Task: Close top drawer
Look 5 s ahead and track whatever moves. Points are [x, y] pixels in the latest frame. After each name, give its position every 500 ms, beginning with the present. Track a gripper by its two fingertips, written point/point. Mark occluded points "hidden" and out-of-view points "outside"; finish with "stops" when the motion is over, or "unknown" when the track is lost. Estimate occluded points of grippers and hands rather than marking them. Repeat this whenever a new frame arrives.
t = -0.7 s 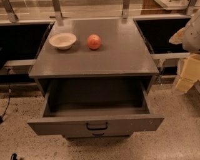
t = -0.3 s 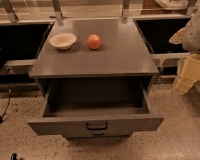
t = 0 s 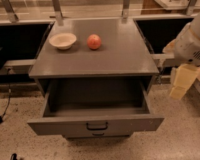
gray top drawer: [96, 107] [96, 107] [96, 107] [96, 107] [96, 107] [96, 107] [96, 107] [96, 106] [96, 106] [96, 105] [96, 100]
robot gripper with yellow fingers: [164, 51]/[175, 97] [153, 82]/[164, 120] [149, 103]/[156, 129] [145, 116]/[149, 132] [134, 127]/[139, 138] [129, 130]/[132, 139] [126, 129]/[129, 138] [126, 126]/[127, 136] [126, 124]/[127, 136] [126, 121]/[128, 141] [126, 115]/[129, 149]

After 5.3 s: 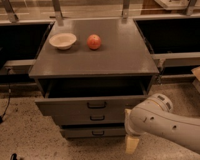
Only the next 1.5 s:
robot gripper with yellow fingers: [127, 110]/[130, 152] [122, 112]/[124, 139] [118, 114]/[118, 127] [114, 116]/[115, 119]

